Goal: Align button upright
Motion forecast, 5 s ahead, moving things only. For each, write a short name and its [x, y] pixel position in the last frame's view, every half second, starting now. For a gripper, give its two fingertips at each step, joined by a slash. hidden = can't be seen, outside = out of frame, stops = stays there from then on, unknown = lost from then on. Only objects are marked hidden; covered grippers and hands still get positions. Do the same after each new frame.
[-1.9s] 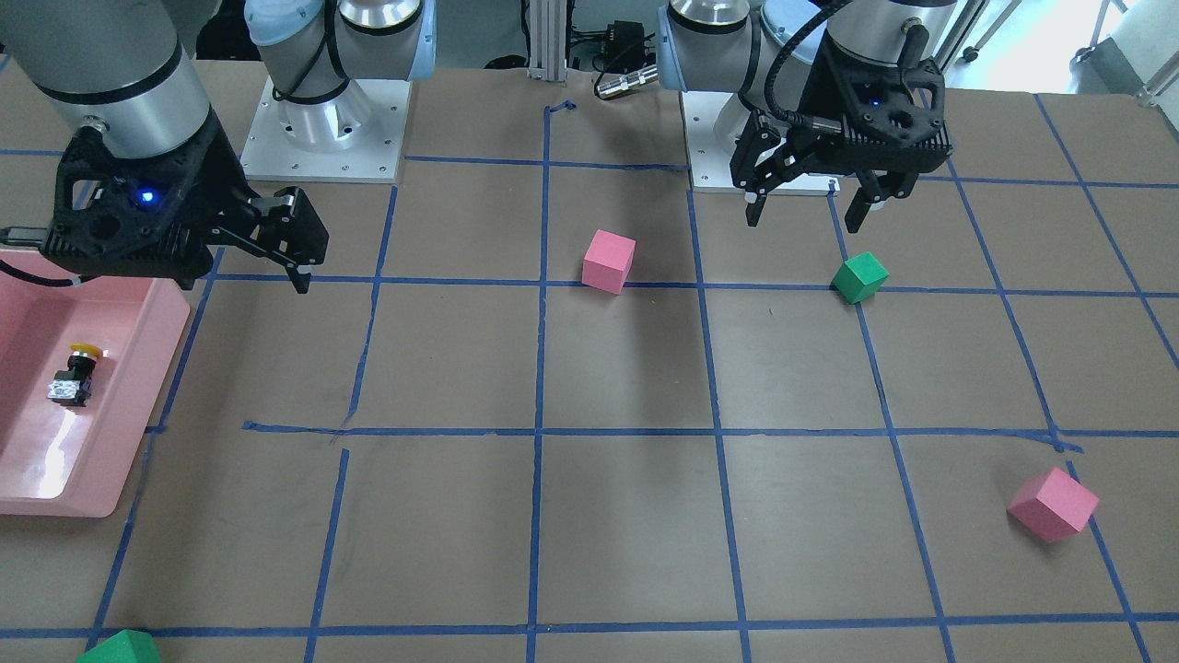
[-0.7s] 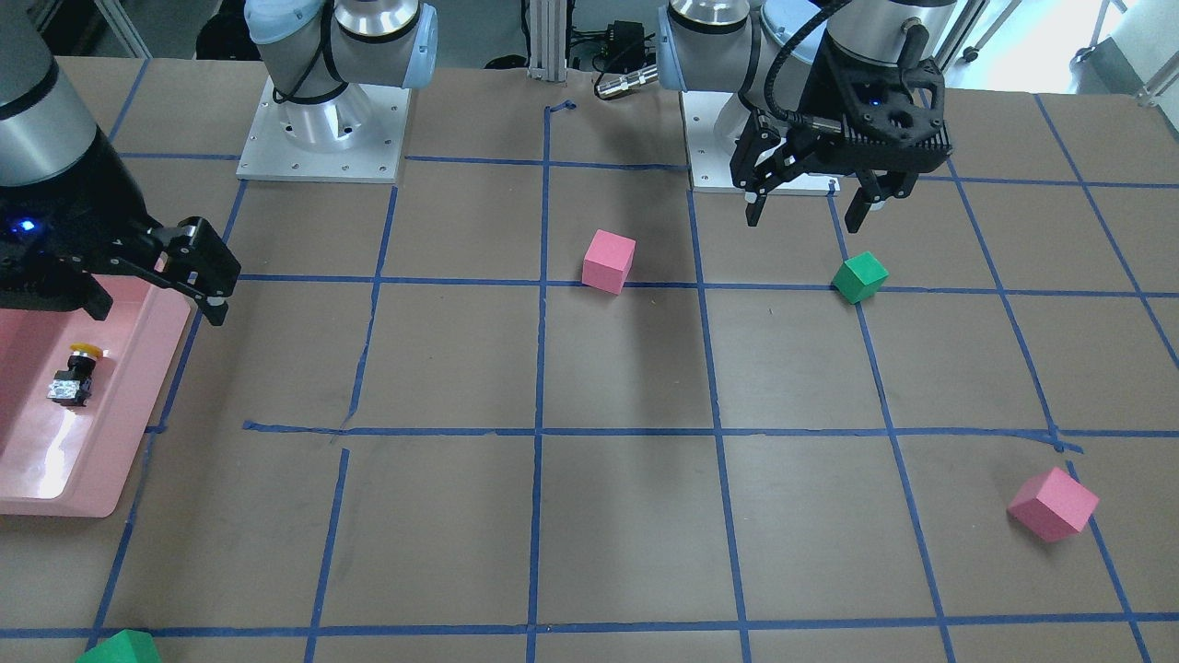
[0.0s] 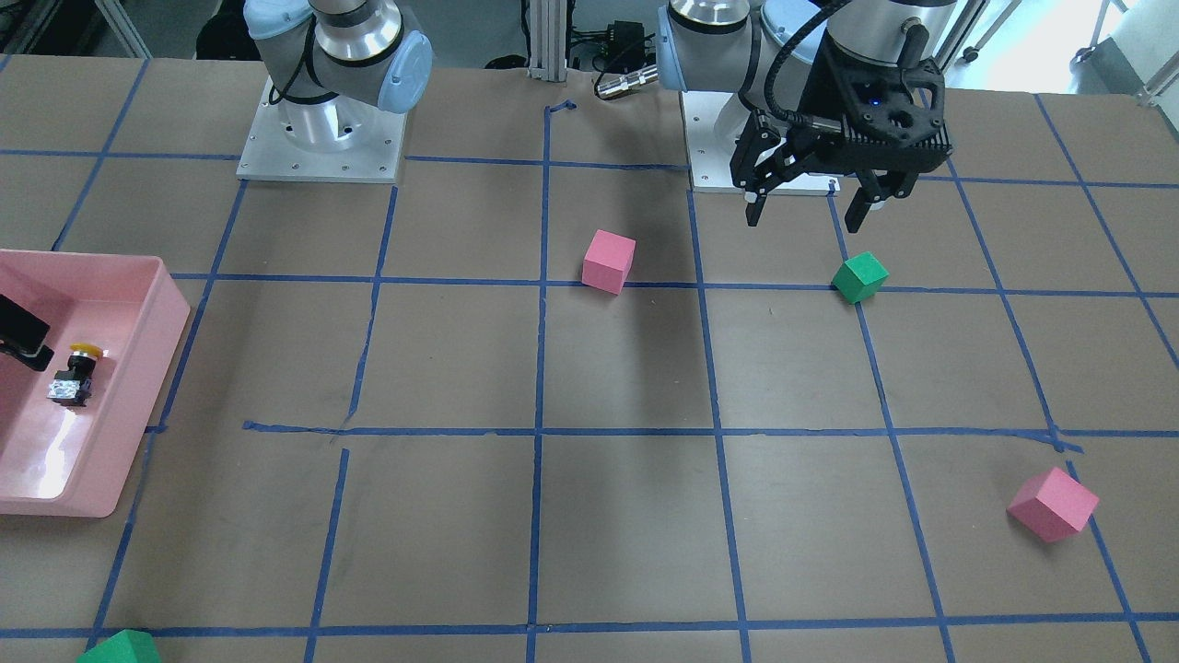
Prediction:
robot's right gripper: [44, 364]/outside [44, 388]/outside [54, 386]/outside [67, 392]/outside [66, 397]/outside [70, 399]/[2, 394] [82, 400]/[16, 395] [86, 400]/[20, 396] [91, 402]/[26, 397] [93, 400]/[30, 396] [91, 399]/[36, 396]

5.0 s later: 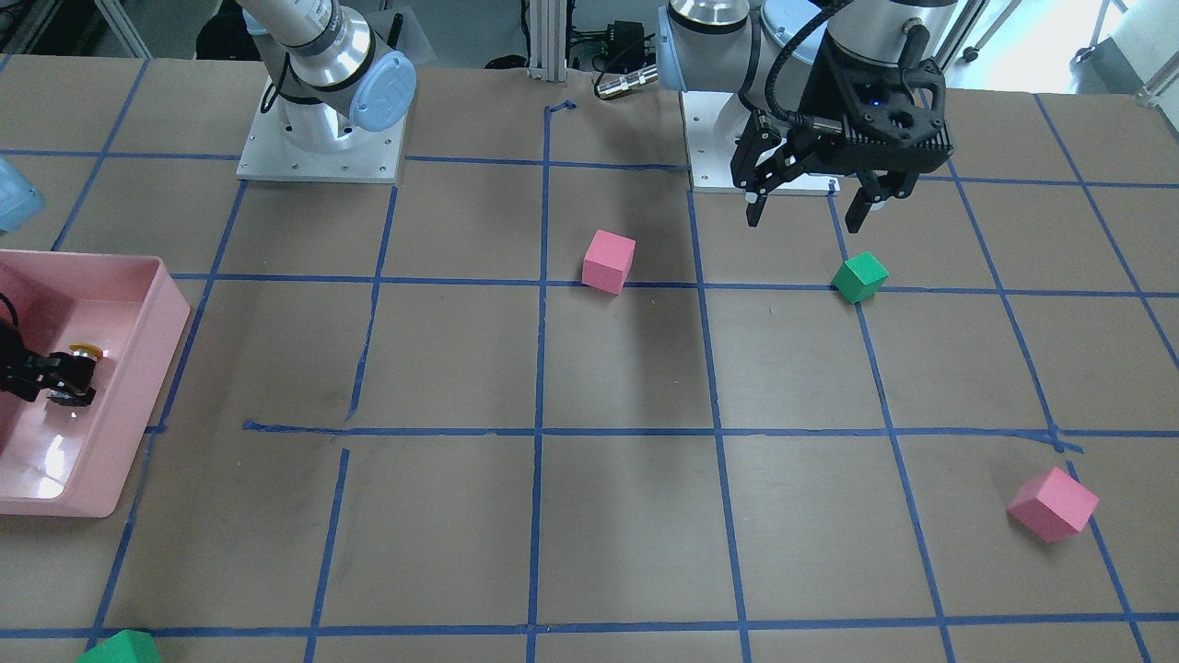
yellow-capped push button: [76, 376] [69, 374] [61, 370] [29, 340] [12, 317] [85, 350] hidden hidden hidden hidden hidden
robot's right gripper: [91, 399]/[36, 396] [82, 399]/[53, 398] [72, 397]/[42, 397] [49, 384]/[18, 384] outside [104, 386]/[65, 387] [365, 413]/[329, 413] [508, 437]/[475, 436] [571, 451]/[540, 453] [581, 452]/[551, 456] [579, 443]/[550, 446]

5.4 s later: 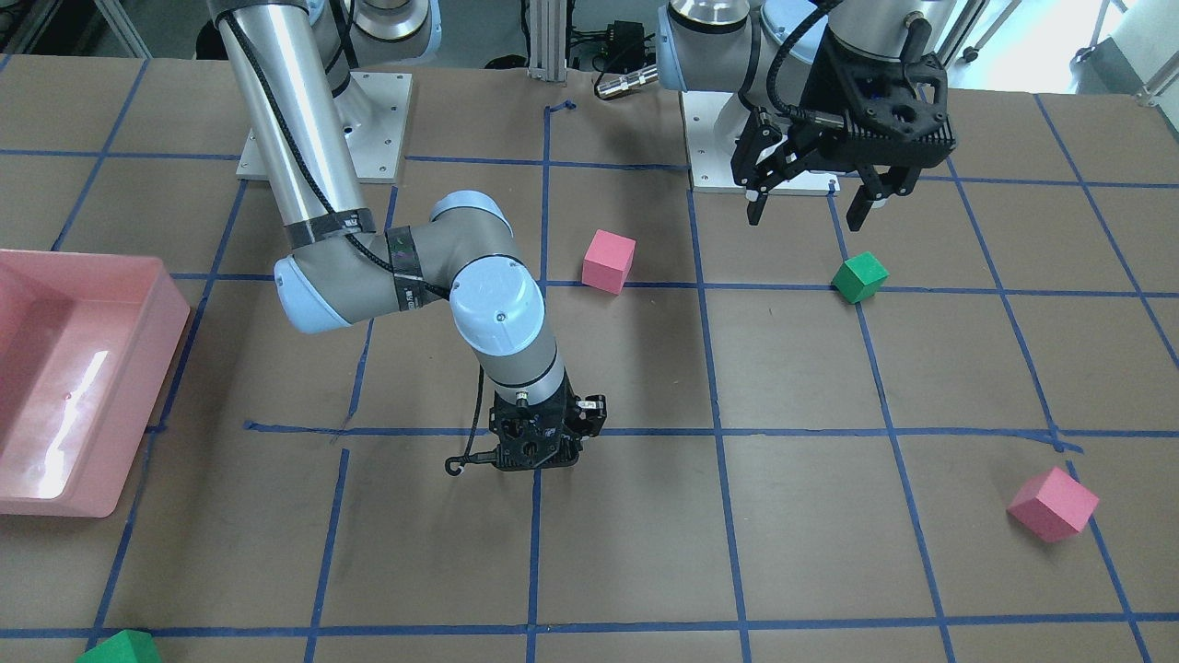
robot's left gripper: [848, 226]/[756, 221] [853, 226]/[760, 220] [863, 220]/[767, 216] [850, 278]/[757, 276] [757, 335]/[677, 329] [683, 349]/[613, 341] [642, 358]/[577, 351] [629, 377]/[567, 373] [614, 392]/[552, 386] [606, 412]/[545, 403] [599, 416]/[550, 409]
robot's right gripper: [578, 441]/[548, 443] [595, 428]/[528, 434] [541, 378]/[463, 383] [344, 300]/[244, 300] [302, 242]/[195, 240] [318, 240]/[215, 242] stops

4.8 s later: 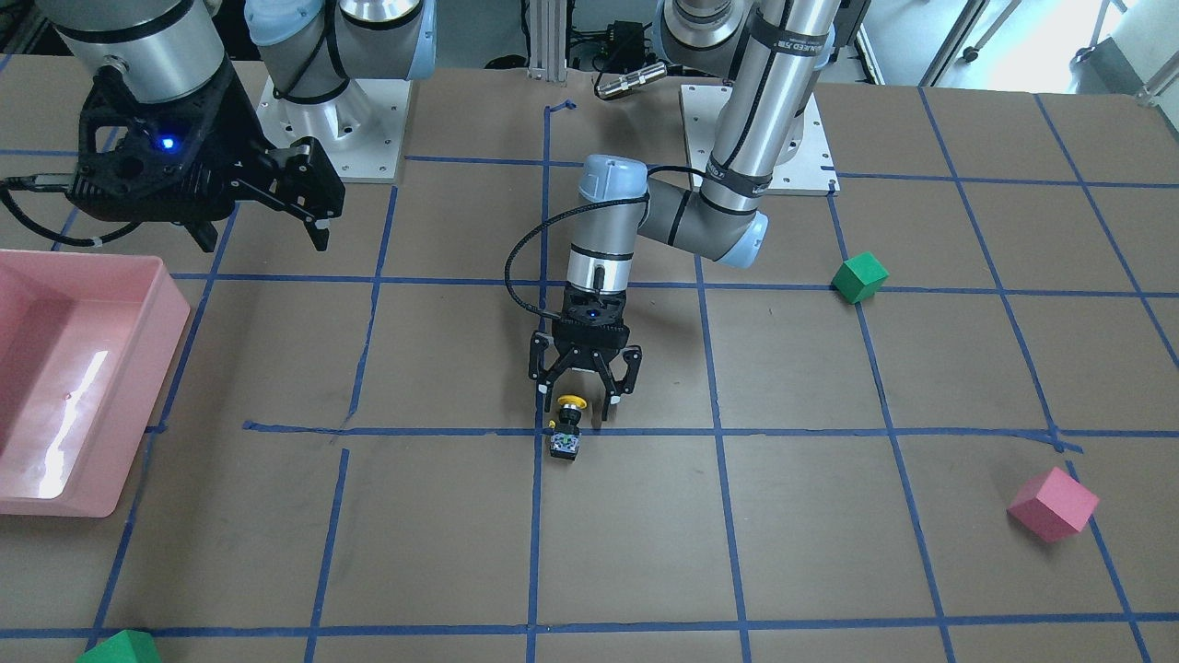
yellow-capped push button: [567, 427] [565, 425] [562, 424] [564, 429] [550, 415] [536, 400] [525, 393] [527, 415] stops
robot's left gripper: [602, 415]/[547, 407] [586, 418]/[558, 413] [582, 416]/[553, 412] [581, 417]/[550, 417] [568, 366]/[540, 378] [538, 350]/[521, 372] [528, 370]/[518, 398] [527, 390]/[518, 419] [529, 393]/[520, 421] [532, 391]/[523, 418] [538, 390]/[529, 419]

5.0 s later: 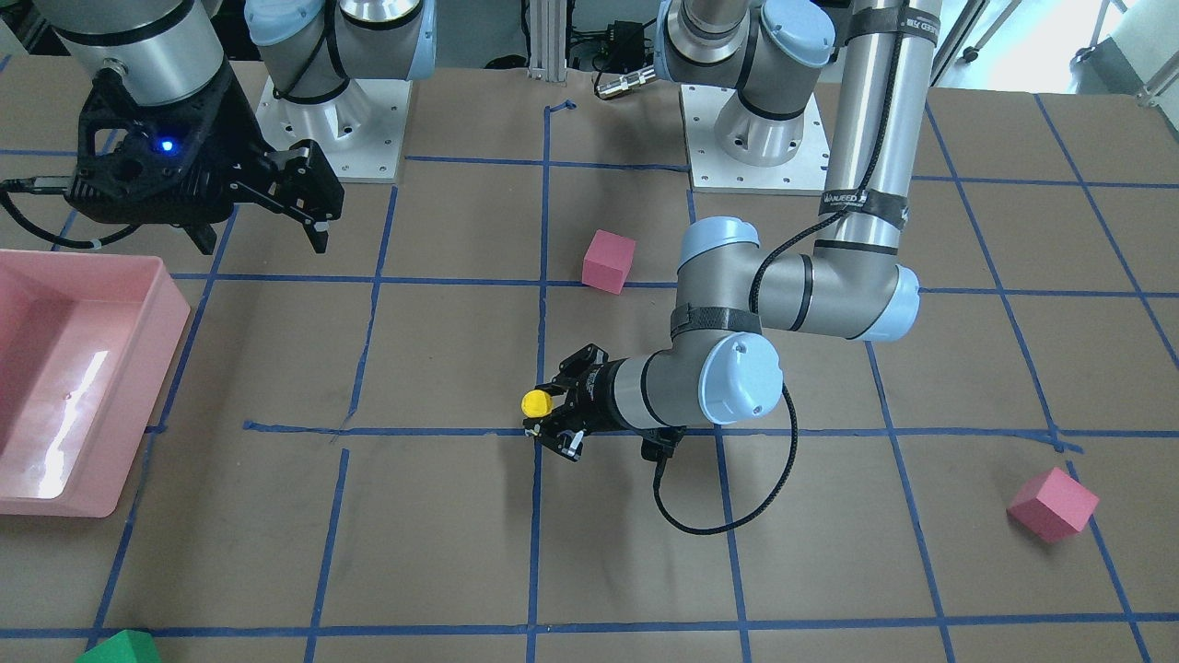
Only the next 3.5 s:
robot's left gripper: [537, 390]/[528, 419] [560, 374]/[537, 438] [599, 329]/[550, 375] [697, 233]/[618, 238] [760, 187]/[671, 171] [797, 195]/[703, 181] [850, 209]/[753, 200] [852, 209]/[756, 201]

